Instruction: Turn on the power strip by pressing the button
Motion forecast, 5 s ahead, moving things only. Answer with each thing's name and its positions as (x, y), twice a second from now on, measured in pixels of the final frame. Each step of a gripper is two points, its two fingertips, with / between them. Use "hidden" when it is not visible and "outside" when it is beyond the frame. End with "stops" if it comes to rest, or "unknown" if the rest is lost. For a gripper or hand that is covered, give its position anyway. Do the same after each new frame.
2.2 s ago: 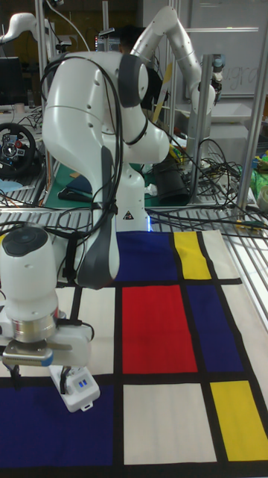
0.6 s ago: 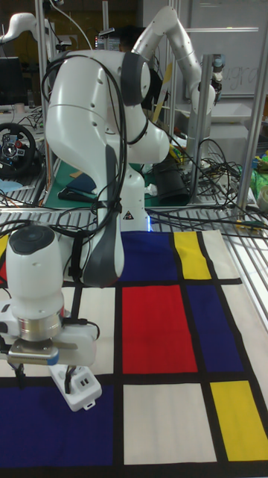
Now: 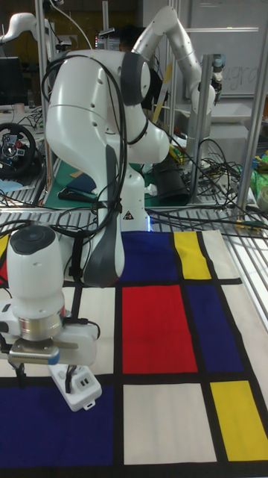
robot gripper: (23, 388)/(68, 392) (23, 389)/(69, 393) (23, 390)/(69, 394) (24, 391)/(69, 395) (27, 388)/(72, 393) (31, 385)/(74, 390) (34, 381)/(72, 386) (37, 378)/(71, 382) (40, 374)/(69, 378) (43, 371)/(68, 374) (46, 367)/(67, 369)

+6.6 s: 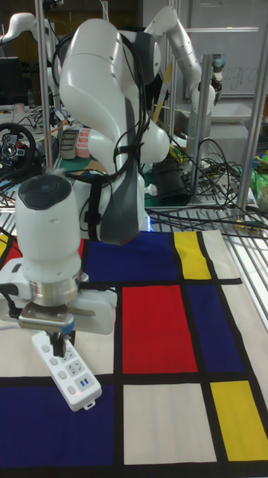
robot gripper: (57, 355)/(62, 356) (64, 368)/(69, 369) (67, 377)/(73, 378) (67, 383)/(73, 384) (67, 382)/(72, 383) (69, 371)/(74, 372) (73, 353)/(78, 354) (76, 347)/(81, 348) (80, 343)/(85, 343) (84, 338)/(89, 339) (85, 336)/(90, 337)

